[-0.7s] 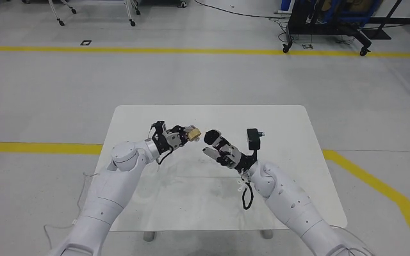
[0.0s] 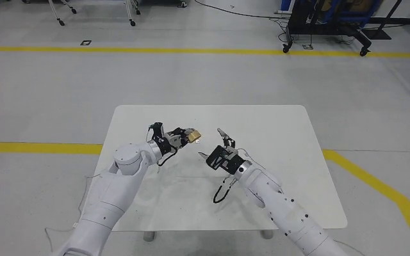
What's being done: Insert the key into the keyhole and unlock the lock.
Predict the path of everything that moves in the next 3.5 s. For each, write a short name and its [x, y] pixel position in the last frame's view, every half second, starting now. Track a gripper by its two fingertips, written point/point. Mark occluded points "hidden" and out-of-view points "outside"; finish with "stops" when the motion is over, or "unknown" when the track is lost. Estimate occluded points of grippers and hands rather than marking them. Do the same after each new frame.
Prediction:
brass padlock: [193, 135] [194, 136] [195, 137] [195, 138] [195, 136] [197, 139] [206, 152] [208, 158]
small silver key: [197, 140] [198, 141] [199, 142] [200, 143] [200, 141] [202, 144] [209, 159] [213, 164]
robot's left gripper: [195, 130]/[195, 130] [196, 132]/[196, 132] [197, 133]/[197, 133] [197, 133]/[197, 133] [196, 128]/[196, 128] [195, 128]/[195, 128] [207, 145]/[207, 145] [204, 154]/[212, 149]
robot's right gripper: [198, 156]/[220, 128] [198, 152]/[206, 137] [198, 149]/[203, 138] [200, 144]/[200, 144] [199, 143]/[199, 142] [199, 149]/[208, 136] [243, 158]/[273, 131] [242, 158]/[272, 131]

